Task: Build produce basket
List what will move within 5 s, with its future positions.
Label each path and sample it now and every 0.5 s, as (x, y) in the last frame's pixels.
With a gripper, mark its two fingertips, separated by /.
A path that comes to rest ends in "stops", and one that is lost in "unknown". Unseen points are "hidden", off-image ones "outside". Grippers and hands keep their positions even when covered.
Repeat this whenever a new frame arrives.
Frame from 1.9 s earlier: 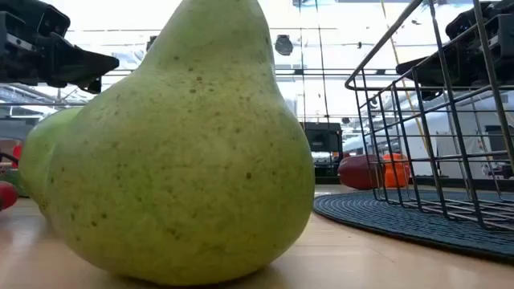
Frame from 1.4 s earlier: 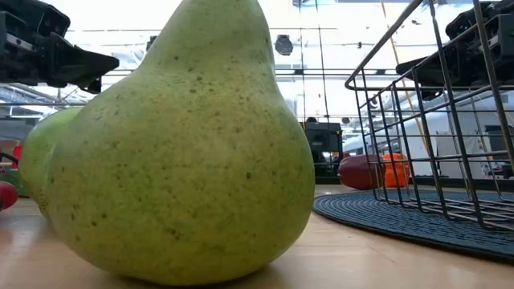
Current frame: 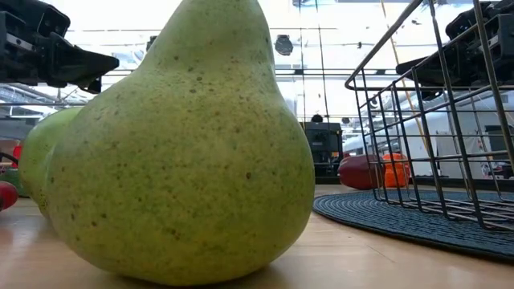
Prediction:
robot's left gripper: (117, 62)/(115, 61) (117, 62)/(115, 61) (117, 62)/(115, 61) (117, 62)/(115, 61) (117, 62)/(115, 61) (117, 62)/(116, 61) (122, 49)/(120, 48) (126, 1)/outside outside outside outside
robot's right gripper: (396, 79)/(396, 79) (396, 79)/(396, 79) (396, 80)/(396, 80) (388, 50)/(388, 50) outside outside outside outside outside outside outside

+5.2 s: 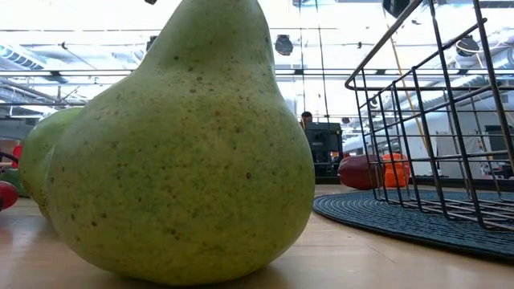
dark purple pepper: (361, 172) (361, 172) (361, 172) (361, 172) (361, 172) (361, 172) (361, 172) (361, 172) (361, 158) (347, 100) hidden
robot's right gripper: outside (354, 3)/(355, 5) (341, 28)/(346, 37) (325, 53)/(337, 69) (328, 83)/(332, 93) (344, 115)/(346, 121) (351, 142)/(352, 144) (355, 164)/(356, 165) (355, 163)/(359, 164) (332, 86)/(347, 105) (307, 5)/(315, 37)

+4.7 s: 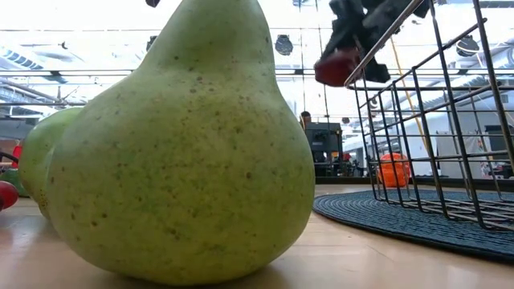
robot's right gripper: (322, 55)/(336, 80) outside/(303, 7) outside outside outside outside outside outside outside outside outside

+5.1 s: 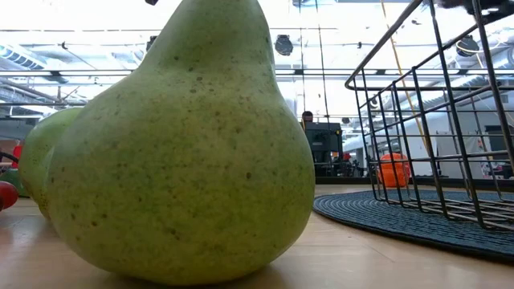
robot's left gripper: outside outside outside outside outside outside (215, 0)/outside (198, 19)/(199, 15) (174, 74)/(182, 58) (175, 116)/(194, 106) (179, 141)/(212, 128)
robot's right gripper: outside outside outside outside outside outside outside outside/(438, 6) outside/(392, 33) outside/(346, 37) (330, 5)/(343, 45)

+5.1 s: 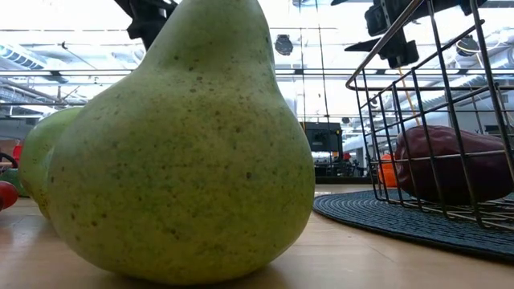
robot's left gripper: (177, 146)/(211, 134) (179, 167)/(218, 157) (181, 175)/(221, 166) (172, 155)/(212, 142) (189, 149)/(224, 134) (194, 168)/(227, 157) (199, 174)/(228, 165) (211, 139)/(239, 118) (209, 48)/(231, 15) (201, 21)/outside (212, 7)/outside
robot's right gripper: (332, 6)/(345, 46) outside/(351, 43) outside/(358, 32) outside/(362, 28) outside/(355, 42) (343, 6)/(351, 49) (343, 6)/(350, 49) outside/(352, 45) (349, 5)/(346, 49) (348, 8)/(343, 51) outside/(348, 41)

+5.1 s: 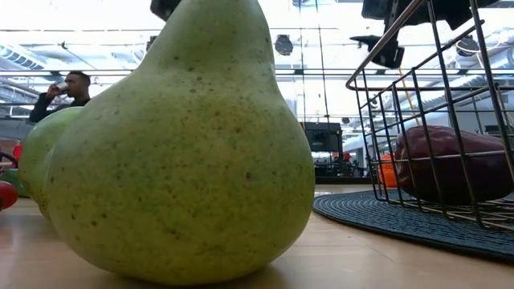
robot's right gripper: outside/(351, 34) outside outside outside outside outside outside outside outside outside outside

